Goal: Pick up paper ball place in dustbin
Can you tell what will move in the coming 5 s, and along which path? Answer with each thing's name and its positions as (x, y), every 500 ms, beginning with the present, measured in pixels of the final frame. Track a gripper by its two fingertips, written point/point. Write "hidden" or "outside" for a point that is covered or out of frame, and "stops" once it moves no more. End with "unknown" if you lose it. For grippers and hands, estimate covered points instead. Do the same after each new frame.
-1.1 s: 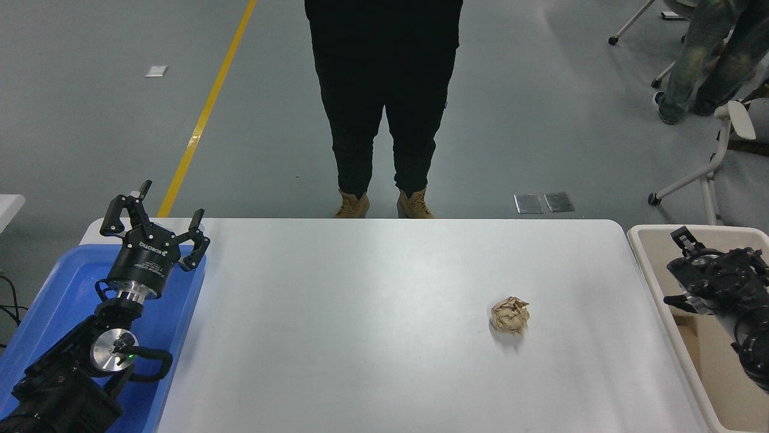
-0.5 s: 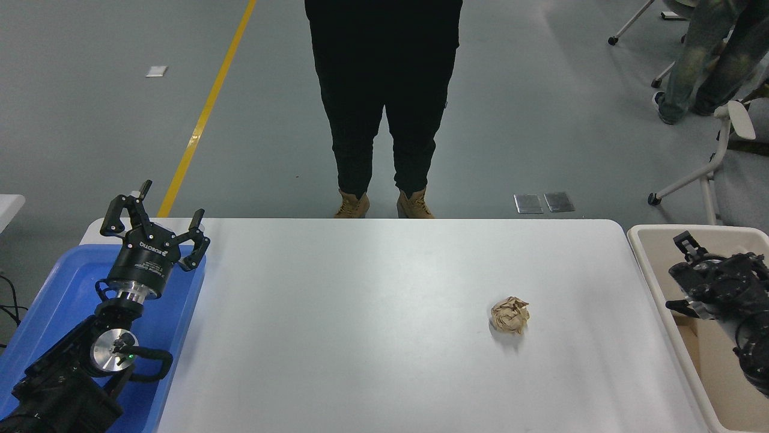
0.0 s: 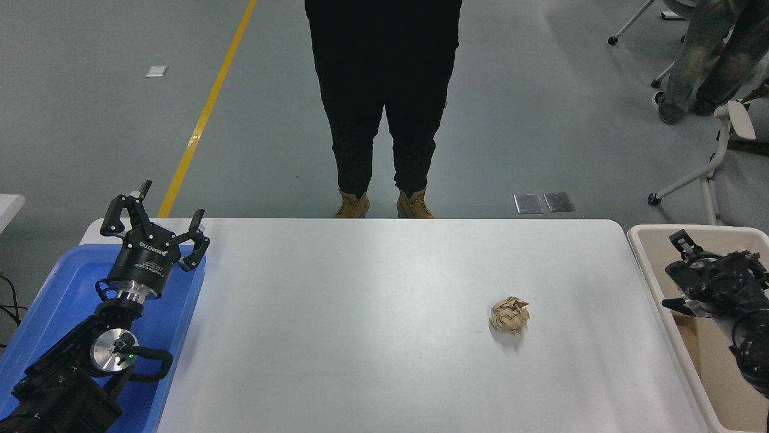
robot's right gripper: (690, 249)/(722, 290) (691, 238)/(722, 279) (690, 220)/(721, 261) (617, 176)/(662, 205) (570, 177)/(629, 196) (560, 162)/(630, 176) (524, 214)/(587, 224) (501, 274)/(554, 282) (484, 304)/(531, 318) (493, 310)/(538, 326) (513, 324)/(513, 324)

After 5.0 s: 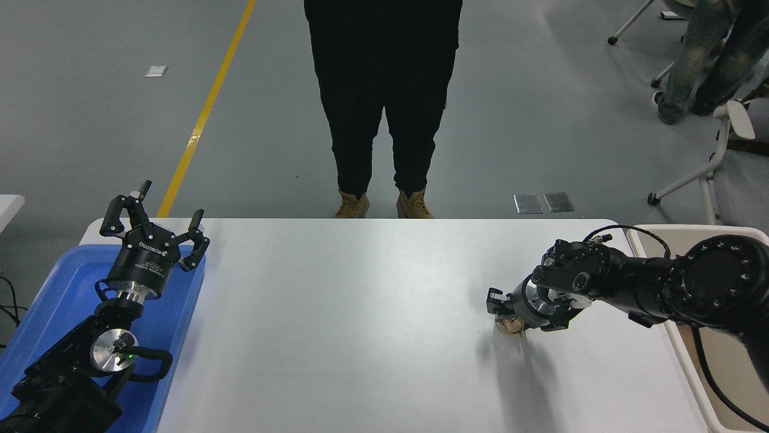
crumpled brown paper ball: (512, 321) (525, 271) (551, 204) (591, 161) (666, 150) (744, 197) (767, 260) hidden hidden hidden hidden
robot's right gripper: (513, 324)/(513, 324) (526, 277)/(526, 277) (552, 205)/(552, 205) (582, 162)/(582, 162) (668, 142)/(668, 142) outside outside (748, 336)/outside (743, 336)/(765, 387) (722, 254)/(758, 297) (651, 192)/(693, 224)

